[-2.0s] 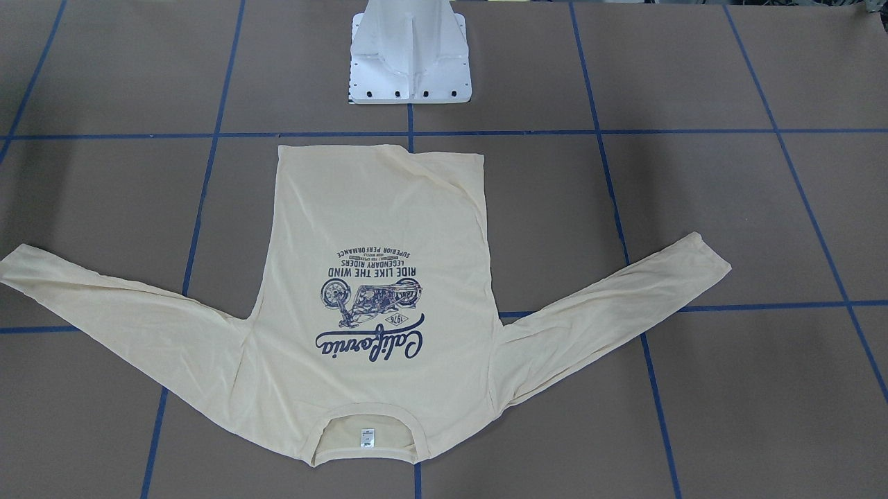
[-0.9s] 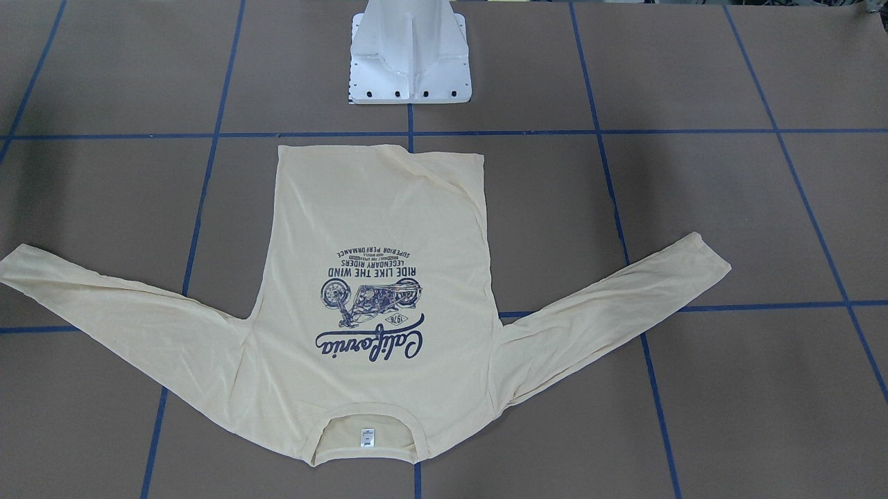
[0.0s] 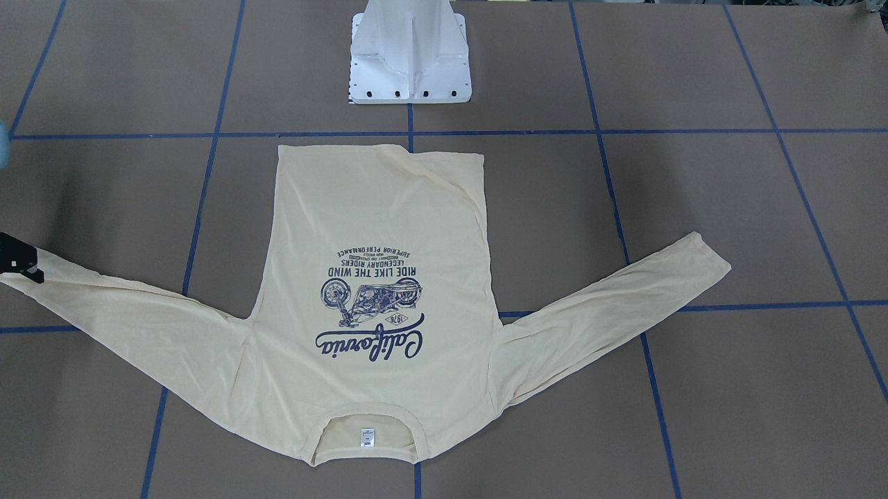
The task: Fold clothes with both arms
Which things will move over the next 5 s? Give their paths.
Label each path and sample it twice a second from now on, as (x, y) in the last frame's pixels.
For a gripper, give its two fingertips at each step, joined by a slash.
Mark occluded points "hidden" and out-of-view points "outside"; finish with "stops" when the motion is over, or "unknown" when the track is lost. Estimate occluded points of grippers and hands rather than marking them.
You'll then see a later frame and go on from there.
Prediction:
robot's right gripper: (40, 278)/outside (29, 275)/outside (23, 264)/outside (23, 264)/outside (27, 262)/outside (25, 258)/outside (24, 255)/outside (20, 258)/outside (13, 264)/(9, 265) (8, 260)/(5, 261) (20, 274)/(18, 275)

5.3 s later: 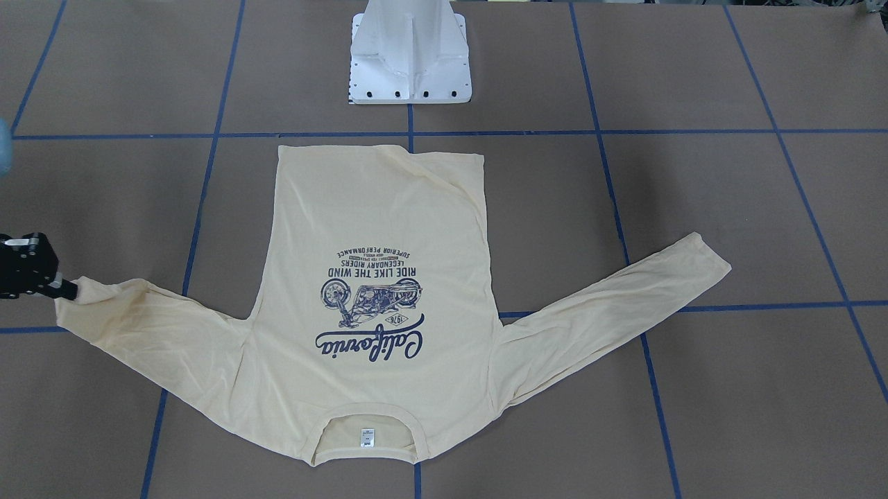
cream long-sleeve printed shirt: (375, 315) (394, 313) (398, 313) stops
robot's left gripper: outside outside outside outside outside outside outside outside/(857, 284) (794, 279)/(746, 276) (740, 255)/(697, 257) (740, 252)/(697, 254)
robot's right gripper: (76, 294)/(73, 295) (256, 316)/(253, 317) (405, 332)/(402, 334) (444, 331)/(442, 332) (457, 321)/(454, 322) (485, 333)/(458, 341) (495, 330)/(436, 340) (427, 315)/(368, 318) (296, 292)/(235, 297) (199, 252)/(132, 261) (183, 225)/(117, 235)

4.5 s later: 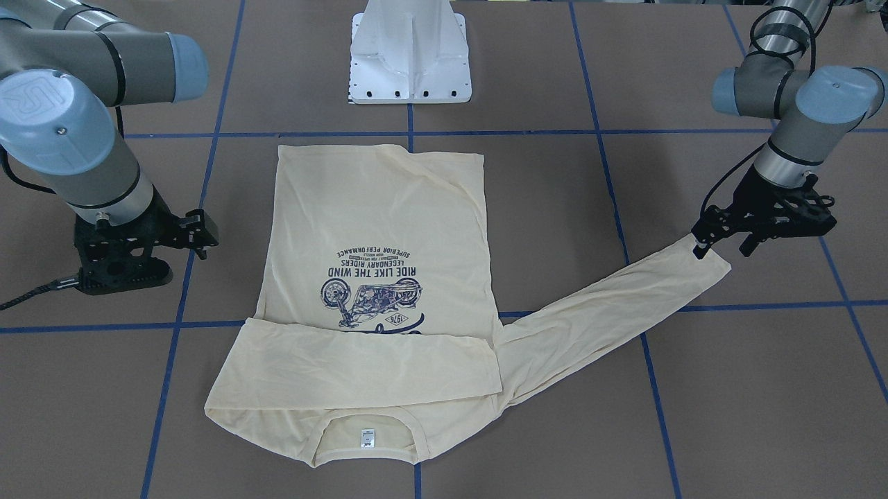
cream long-sleeve printed shirt: (402, 312) (402, 312) (402, 312) (402, 312) (402, 312) (402, 312) (401, 312) (392, 312) (383, 312) (375, 312) (373, 311)
robot's left gripper: (741, 256)/(698, 257) (739, 251)/(697, 254) (740, 255)/(699, 258) (734, 256)/(695, 259) (724, 259)/(698, 261) (711, 259)/(703, 259) (699, 254)/(698, 254) (656, 236)/(656, 236) (547, 234)/(546, 234) (407, 246)/(406, 246) (351, 247)/(350, 247)
robot's right gripper: (201, 253)/(134, 263) (183, 225)/(117, 236) (184, 219)/(120, 230) (187, 218)/(122, 228) (189, 217)/(125, 227) (188, 217)/(124, 227) (186, 216)/(122, 226) (164, 200)/(99, 210) (101, 181)/(35, 192) (72, 178)/(4, 188) (68, 181)/(1, 189)

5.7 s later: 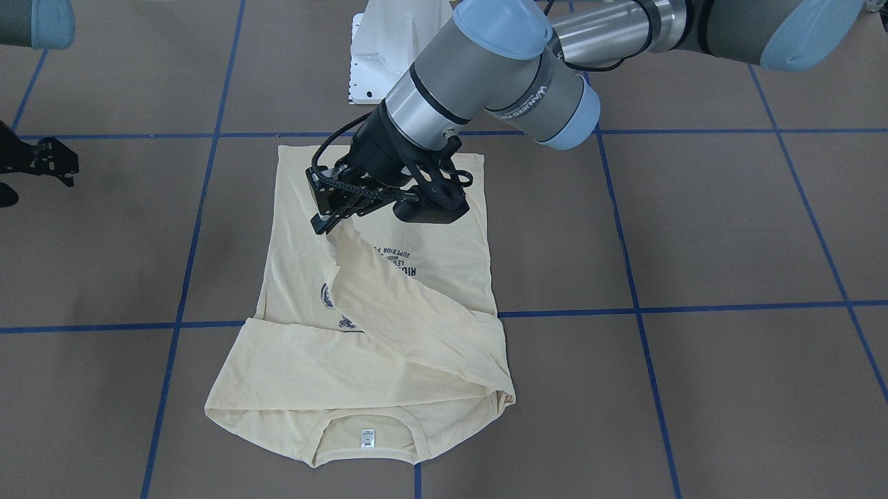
robot's left gripper: (318, 230)/(317, 230) (320, 259)/(319, 259) (301, 265)/(300, 265) (279, 245)/(255, 243) (294, 244)/(243, 236) (350, 257)/(304, 251) (427, 208)/(383, 203) (464, 160)/(420, 150) stops
robot's right gripper: (68, 181)/(1, 190) (68, 183)/(1, 191) (70, 186)/(2, 194) (72, 188)/(4, 197) (82, 193)/(15, 203) (120, 199)/(56, 214) (211, 188)/(158, 199) (280, 169)/(234, 178) (310, 151)/(267, 156) (307, 147)/(266, 151) (303, 146)/(265, 148)

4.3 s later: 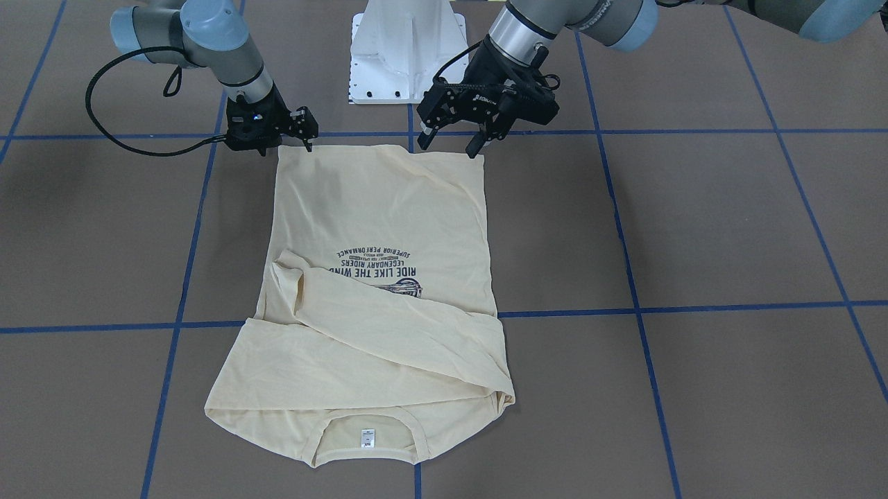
robot's left gripper: (466, 157)/(422, 148) (466, 156)/(422, 147) (467, 157)/(422, 148) (469, 159)/(425, 151) (472, 161)/(428, 153) (487, 161)/(445, 157) (502, 151)/(461, 152) (492, 165)/(457, 168) stops
robot's right gripper: (308, 149)/(266, 153) (305, 146)/(265, 148) (297, 147)/(270, 148) (289, 147)/(279, 148) (285, 144)/(284, 144) (287, 142)/(287, 142) (285, 142)/(285, 142) (281, 143)/(281, 143) stops

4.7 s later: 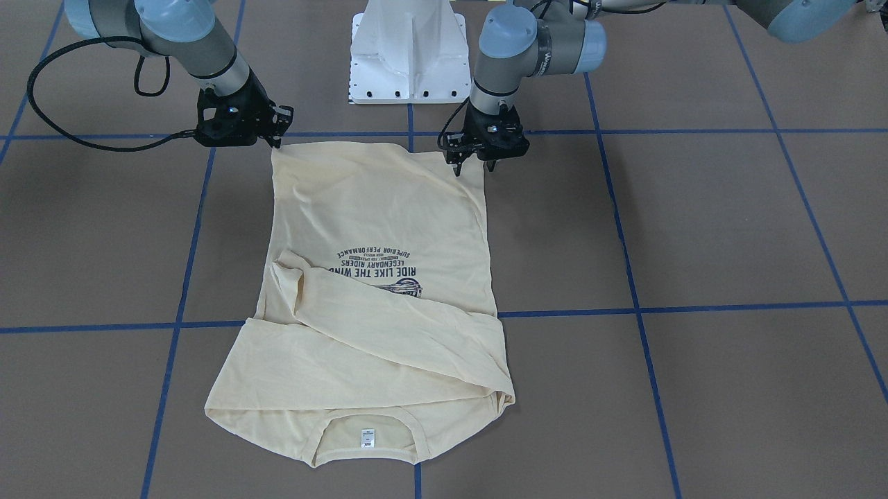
cream long-sleeve printed shirt: (370, 309) (370, 309) (370, 309) (370, 309) (370, 309) (370, 310) (369, 310) (369, 305) (370, 286) (371, 268) (371, 277)
robot's left gripper: (487, 170)/(456, 174) (488, 165)/(457, 169) (487, 160)/(456, 164) (488, 161)/(457, 165) (487, 162)/(459, 166) (481, 162)/(463, 164) (471, 160)/(469, 160) (472, 137)/(471, 137) (477, 119)/(475, 120) (473, 106)/(471, 106) (482, 122)/(480, 122)
robot's right gripper: (277, 144)/(277, 144) (277, 144)/(277, 144) (276, 145)/(276, 145) (275, 146)/(275, 146) (273, 147)/(272, 148) (272, 148)/(271, 148) (269, 150)/(269, 150) (269, 146)/(268, 146) (264, 119)/(264, 119) (270, 94)/(270, 94) (270, 129)/(270, 129)

